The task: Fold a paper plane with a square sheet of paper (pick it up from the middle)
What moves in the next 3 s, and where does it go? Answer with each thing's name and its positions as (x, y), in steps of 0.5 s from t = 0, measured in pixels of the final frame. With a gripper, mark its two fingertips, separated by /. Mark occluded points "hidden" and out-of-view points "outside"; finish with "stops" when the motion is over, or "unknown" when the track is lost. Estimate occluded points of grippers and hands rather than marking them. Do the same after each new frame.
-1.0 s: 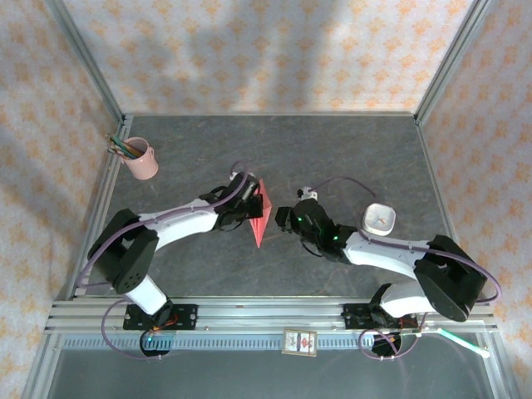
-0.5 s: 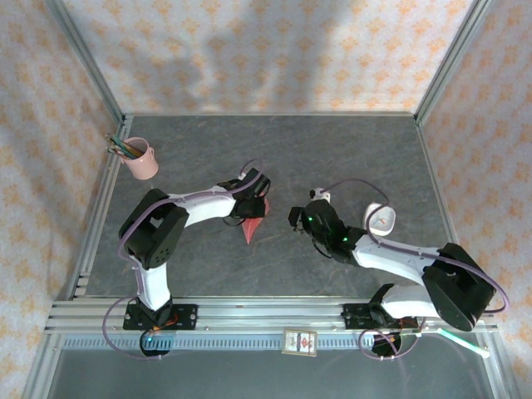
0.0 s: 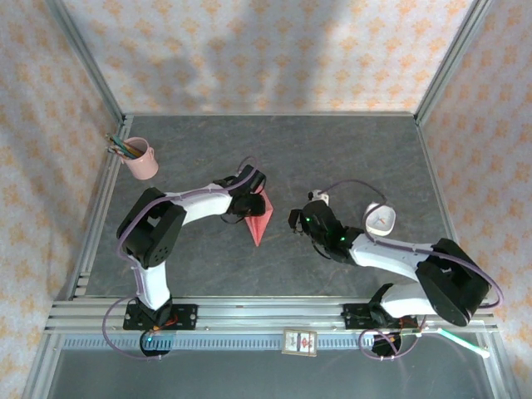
pink folded paper: (258, 214) (257, 214) (253, 211) (250, 209) stops
robot's left gripper: (252, 209)/(260, 209) (250, 209)/(261, 208) (247, 208)/(261, 209) (242, 204)/(261, 205) (238, 191)/(262, 191) (158, 176)/(190, 166) (140, 190)/(169, 180)
robot's right gripper: (293, 214)/(299, 215) (291, 216)/(297, 217) (291, 215)/(297, 216) (297, 209)/(306, 211) (299, 194)/(314, 196) (358, 168)/(387, 181) (371, 181)/(399, 192)

